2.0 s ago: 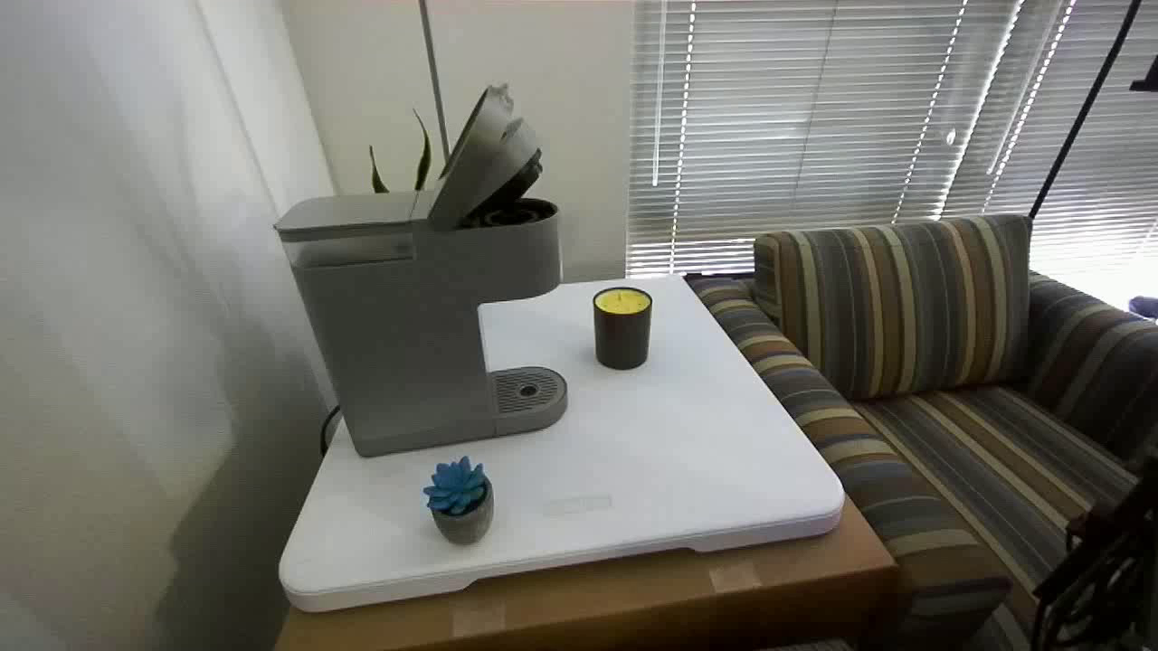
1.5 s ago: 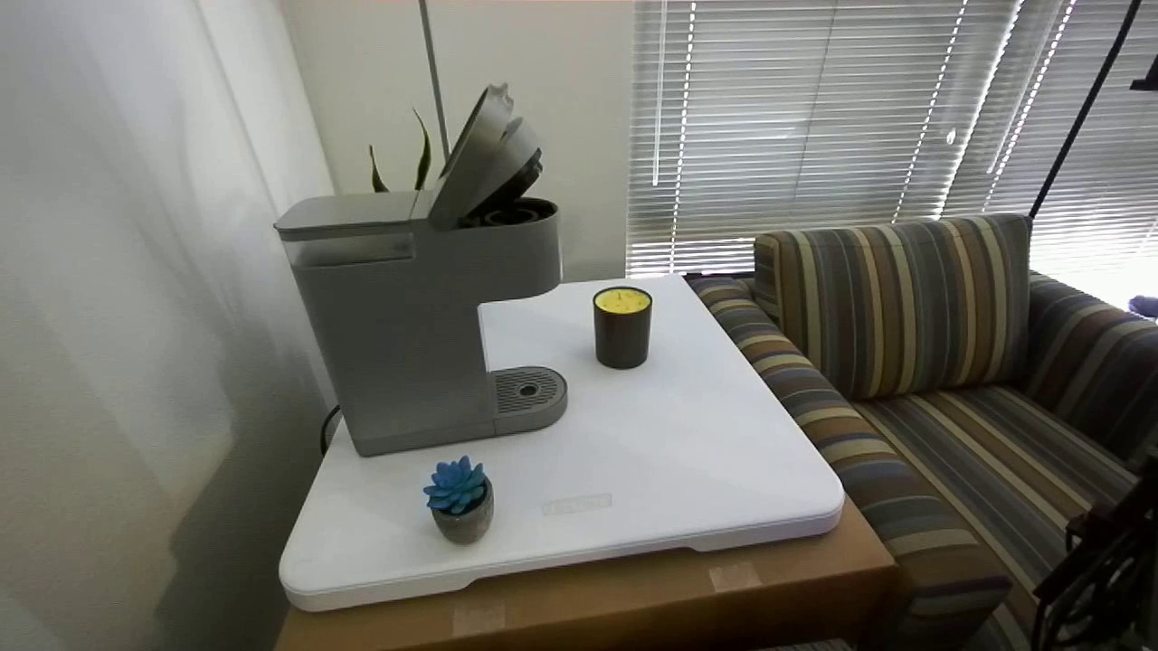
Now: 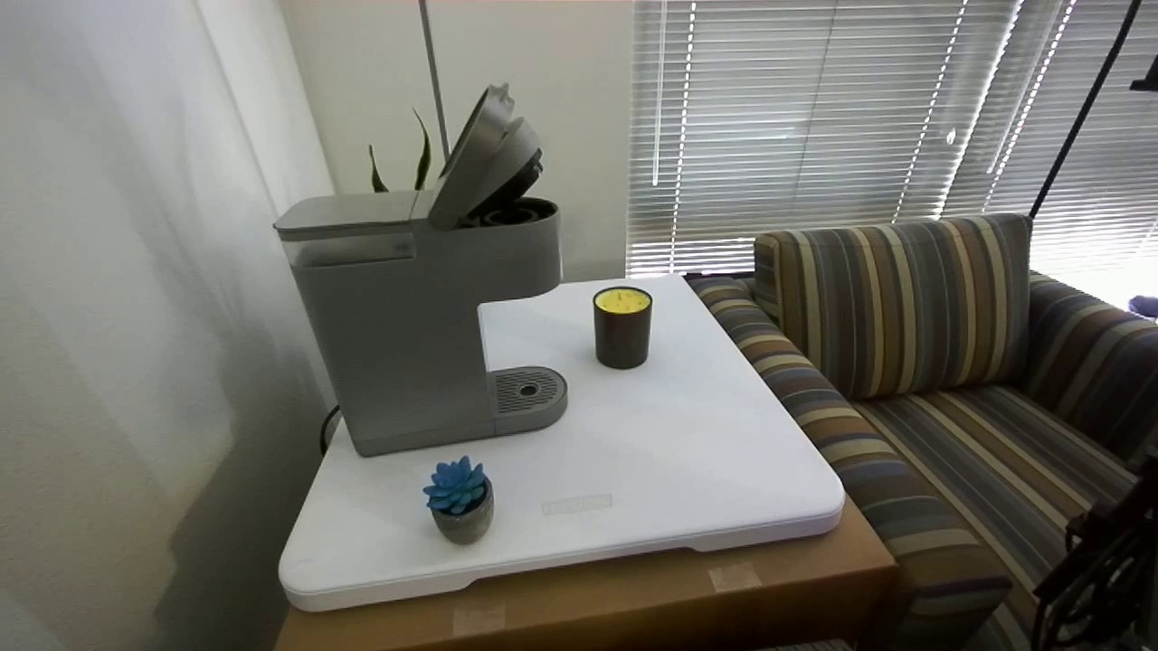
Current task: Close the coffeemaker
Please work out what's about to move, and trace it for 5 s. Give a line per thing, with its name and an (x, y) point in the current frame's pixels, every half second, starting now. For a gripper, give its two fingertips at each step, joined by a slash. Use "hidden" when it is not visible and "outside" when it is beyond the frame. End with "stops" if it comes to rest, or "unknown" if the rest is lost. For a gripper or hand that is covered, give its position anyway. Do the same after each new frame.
gray coffeemaker lid: (487, 157) (487, 157) (487, 157) (487, 157) (487, 157) (487, 157) (487, 157) (489, 160) (492, 168) (495, 180) (497, 189)
black robot gripper: outside outside outside (475, 0)/(547, 28) (460, 0)/(536, 36) (432, 5)/(480, 40) (447, 52)/(452, 56) (470, 86)/(476, 90) (494, 107)/(499, 110) (512, 128)/(517, 133) (526, 147)/(531, 153)

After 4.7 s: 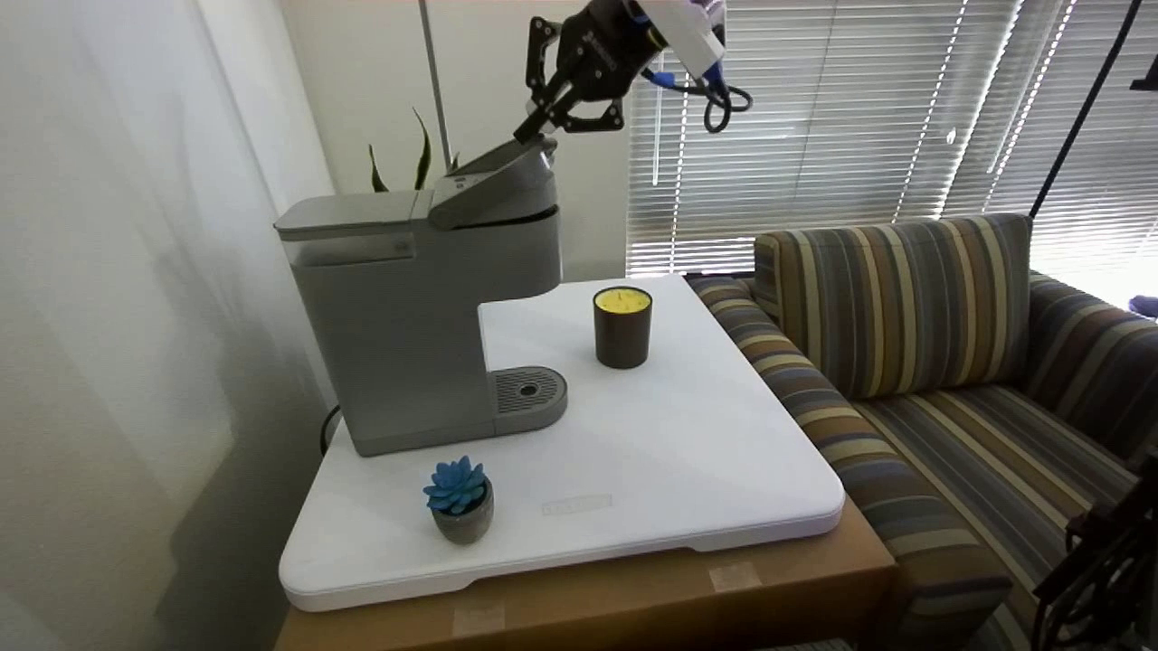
gray coffeemaker lid: (496, 184) (498, 191) (501, 198) (503, 201) stops
black robot gripper: (518, 136)/(523, 141) (530, 153)/(536, 159) (543, 170)/(548, 177) (549, 175)/(554, 183) (553, 175)/(558, 181) (503, 133)/(510, 137) (537, 96)/(546, 99) (558, 108)/(567, 110) (563, 135)/(572, 136) (567, 163)/(577, 164) (572, 192)/(581, 192)

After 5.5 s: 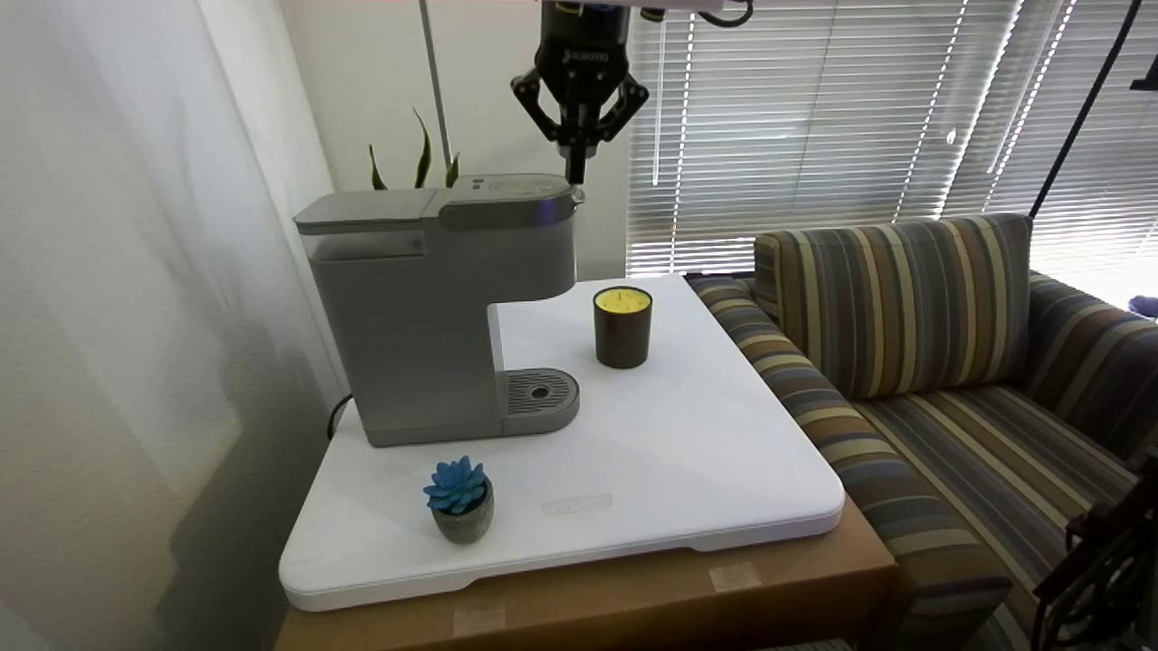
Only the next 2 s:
black robot gripper: (570, 183)/(579, 183) (565, 117)/(574, 119) (558, 89)/(583, 92) (535, 82)/(600, 90) (512, 69)/(613, 81)

